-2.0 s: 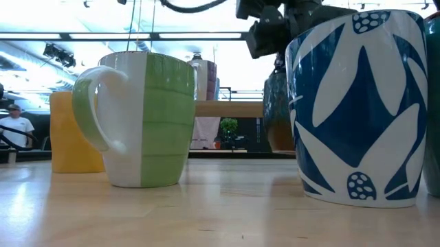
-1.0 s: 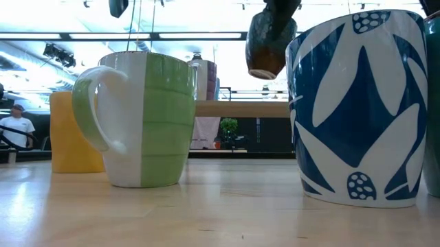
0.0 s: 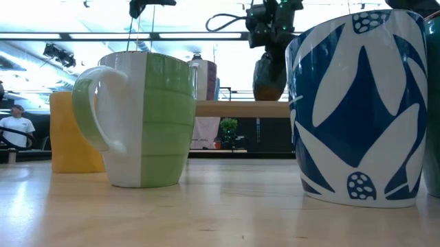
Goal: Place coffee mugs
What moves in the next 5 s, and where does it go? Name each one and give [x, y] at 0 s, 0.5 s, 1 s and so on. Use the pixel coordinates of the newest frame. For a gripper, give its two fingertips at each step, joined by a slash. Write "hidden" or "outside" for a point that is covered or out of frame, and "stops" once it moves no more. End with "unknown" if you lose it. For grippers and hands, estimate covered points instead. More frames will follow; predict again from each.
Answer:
teal and brown glazed mug: [269, 80] [267, 85] [267, 85] [266, 85] [265, 85] [265, 85] [265, 85] [260, 85] [254, 86] stops
robot's right gripper: [273, 81]/[273, 81] [271, 85]/[270, 86] [270, 84]/[268, 85] [265, 69]/[263, 71] [272, 56]/[272, 58] [287, 66]/[287, 67] [289, 84]/[288, 87] [277, 91]/[276, 93] [281, 94]/[279, 94] [270, 91]/[271, 92] [260, 87]/[262, 88]

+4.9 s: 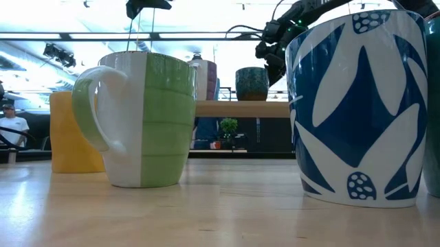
teal and brown glazed mug: [252, 86] [250, 86] [248, 85] [246, 85] [246, 85] [241, 86] stops
robot's left gripper: [172, 8]/[174, 0] [172, 8]/[174, 1] [172, 6]/outside [172, 1]/outside [172, 1]/outside [172, 2]/outside [172, 2]/outside [161, 2]/outside [122, 14]/[118, 1] [131, 43]/[135, 33] [134, 74]/[144, 67]
robot's right gripper: [262, 88]/[264, 89] [252, 85]/[254, 86] [273, 89]/[275, 90] [275, 88]/[278, 91] [268, 88]/[271, 91] [255, 90]/[258, 92] [254, 88]/[256, 90] [258, 70]/[261, 74] [240, 40]/[245, 49] outside/[242, 0] outside

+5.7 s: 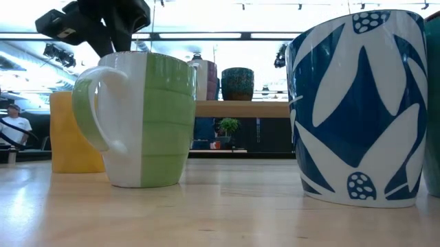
yellow cup: [81, 132] [81, 132] [81, 132] [81, 132] [81, 132] [81, 132] [85, 132] [139, 123] [194, 113] [236, 115] [238, 130]
robot's left gripper: [112, 67]/[123, 62] [114, 76]/[126, 70] [117, 62]/[127, 53] [135, 54]/[144, 50] [109, 83]/[123, 82] [92, 117]/[106, 116] [106, 124]/[108, 124] [152, 105]/[152, 105] [201, 93]/[201, 92] [246, 102]/[246, 101] [240, 117]/[240, 117]

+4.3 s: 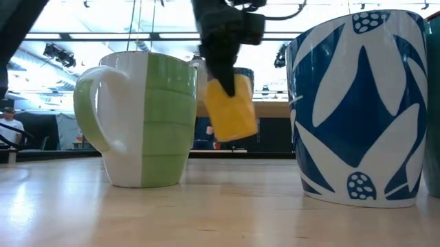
yellow cup: [231, 108] [243, 126] [231, 137] stops
robot's left gripper: [233, 96]/[233, 95] [242, 116]/[242, 116] [229, 129]/[228, 129] [227, 128]/[227, 128] [227, 73]/[229, 69] [230, 9]/outside outside outside outside [127, 5]/outside outside
robot's right gripper: outside outside outside outside outside outside outside outside/[222, 2] [204, 22]/[208, 35] [212, 88]/[217, 95] [216, 125]/[221, 127]

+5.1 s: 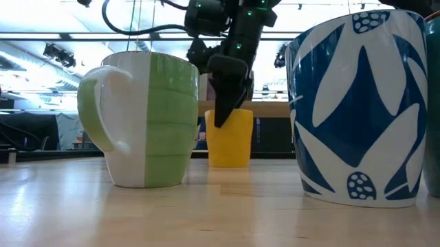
yellow cup: [229, 138] [230, 138] [240, 124] [251, 81] [271, 52] [274, 58] [280, 71] [279, 75] [273, 78] [268, 88] [267, 90]
robot's right gripper: [217, 126]/[220, 127] [225, 129]/[226, 130] [240, 112]/[240, 113] [260, 60]/[257, 62] [282, 40]/[280, 41] [283, 53]/[281, 53] [287, 66]/[286, 67] [284, 67]/[284, 67] [276, 73]/[275, 73] [270, 84]/[270, 84] [270, 84]/[269, 85]

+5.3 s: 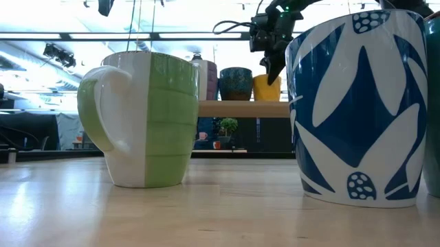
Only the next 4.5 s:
robot's left gripper: outside outside outside outside outside [137, 13]/[139, 1] stops
robot's right gripper: [269, 84]/[268, 85] [268, 88]/[267, 88] [266, 84]/[264, 85] [266, 72]/[265, 73] [264, 54]/[265, 57] [257, 37]/[259, 42] outside/[242, 10] outside outside outside

